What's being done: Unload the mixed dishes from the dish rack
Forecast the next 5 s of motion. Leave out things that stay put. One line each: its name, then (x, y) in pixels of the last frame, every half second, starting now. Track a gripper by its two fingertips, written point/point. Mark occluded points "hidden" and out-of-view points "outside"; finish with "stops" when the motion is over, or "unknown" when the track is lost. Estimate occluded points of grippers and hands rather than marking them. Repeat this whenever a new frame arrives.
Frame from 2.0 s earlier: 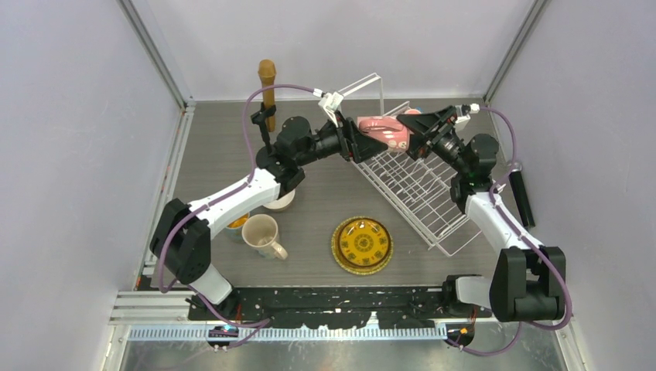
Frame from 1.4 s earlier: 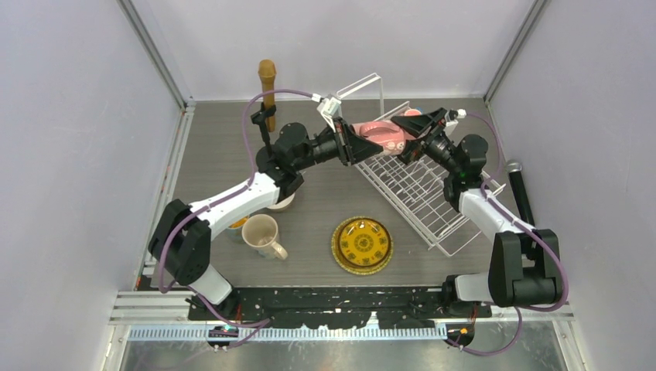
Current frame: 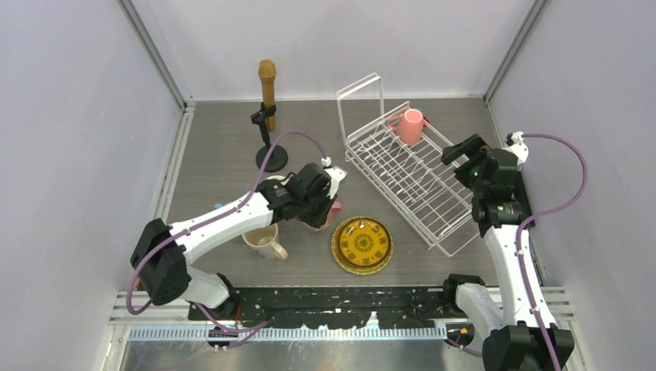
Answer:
pink patterned mug: (319, 213) hidden hidden hidden (306, 226) stops
robot's left gripper: (321, 218)/(324, 220) (313, 234)/(316, 237) (311, 238)/(314, 241) (306, 226)/(328, 245) (310, 218)/(333, 240) (305, 199)/(333, 217) (299, 189)/(330, 201) stops
robot's right gripper: (446, 150)/(467, 170) (450, 151)/(472, 172) (451, 150)/(473, 171) (446, 151)/(468, 170) (435, 151)/(457, 169) (411, 138)/(437, 150) (407, 111)/(432, 126) (405, 111)/(429, 126) (398, 115)/(423, 128) stops

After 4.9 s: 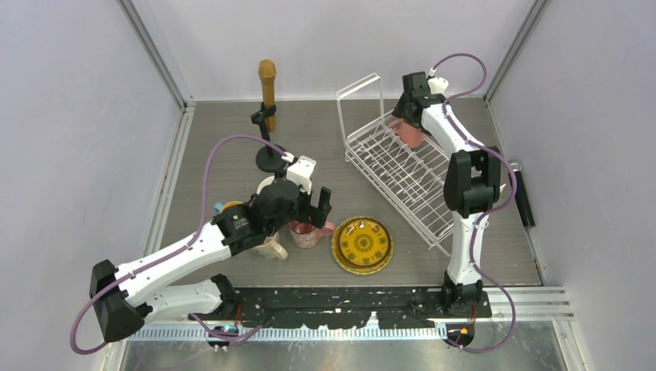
salmon mug with white interior: (410, 131) (416, 137) (423, 139) (423, 140) (423, 140) (420, 141) (421, 141) (416, 131) (398, 127) (370, 130) (357, 142)
robot's left gripper: (301, 193)/(330, 206) (300, 193)/(330, 206) (299, 192)/(329, 205) (299, 193)/(328, 206) (300, 194)/(329, 208) (301, 196)/(330, 209) (302, 195)/(331, 208) (302, 194)/(332, 207) (298, 192)/(328, 203) (306, 169)/(334, 173) (321, 152)/(341, 152)
robot's right gripper: (403, 117)/(427, 129) (409, 121)/(433, 133) (437, 108)/(439, 110) (422, 115)/(448, 124) (415, 128)/(443, 130) (407, 137)/(434, 134) (410, 136)/(435, 134) (420, 117)/(449, 119) (385, 124)/(400, 135) (375, 117)/(369, 132) (359, 130)/(350, 146)

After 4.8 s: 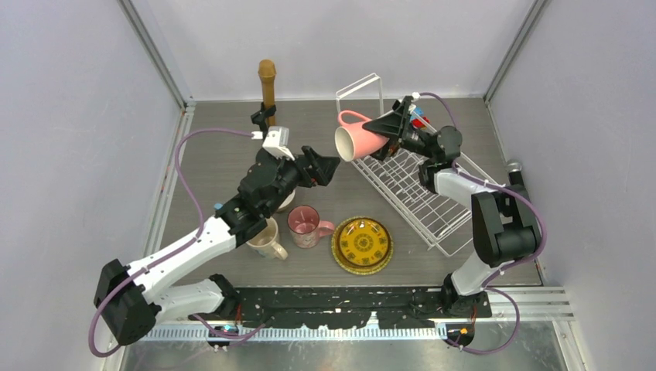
salmon mug with white interior: (359, 139) (353, 147) (343, 156) (334, 170) (331, 201) (330, 242) (325, 261) (318, 260) (310, 260) stops
robot's left gripper: (314, 156)/(337, 157) (330, 150)/(342, 149) (336, 150)/(338, 150) (318, 167)/(320, 167) (324, 177)/(326, 177) (335, 232)/(337, 233) (306, 257)/(307, 259) (297, 256)/(299, 258) (297, 253)/(299, 254) (295, 248)/(302, 253) (293, 229)/(318, 250)
robot's right gripper: (363, 127)/(354, 143) (353, 136)/(344, 152) (352, 138)/(342, 155) (364, 116)/(363, 133) (388, 124)/(409, 137) (405, 133)/(431, 146) (407, 140)/(434, 152) (410, 142)/(438, 153) stops

